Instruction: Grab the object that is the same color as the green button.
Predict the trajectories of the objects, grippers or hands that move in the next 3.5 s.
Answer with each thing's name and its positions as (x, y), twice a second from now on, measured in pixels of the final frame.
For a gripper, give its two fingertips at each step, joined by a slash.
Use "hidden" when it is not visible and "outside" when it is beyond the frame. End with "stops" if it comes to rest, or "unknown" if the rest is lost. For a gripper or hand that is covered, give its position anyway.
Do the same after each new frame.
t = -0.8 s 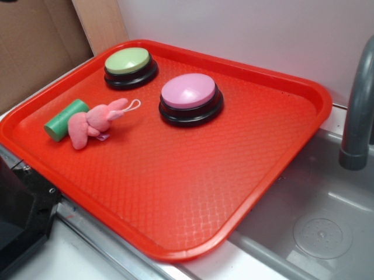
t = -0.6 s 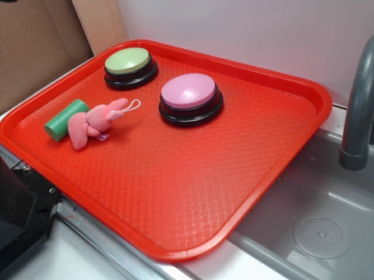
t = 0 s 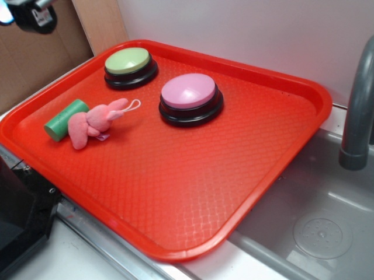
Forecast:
green cylinder block: (67, 120) (67, 120) (67, 120) (62, 123) (60, 129) (59, 116) (73, 48) (81, 1)
pink plush bunny: (93, 123) (93, 123) (93, 123) (93, 127) (87, 143) stops
robot's right gripper: (22, 33)/(53, 38) (43, 70)/(79, 74) (51, 96)/(89, 99) (57, 119)/(94, 124) (60, 135)/(95, 139) (63, 134)/(90, 136) (85, 67)/(111, 68) (101, 8)/(127, 4)

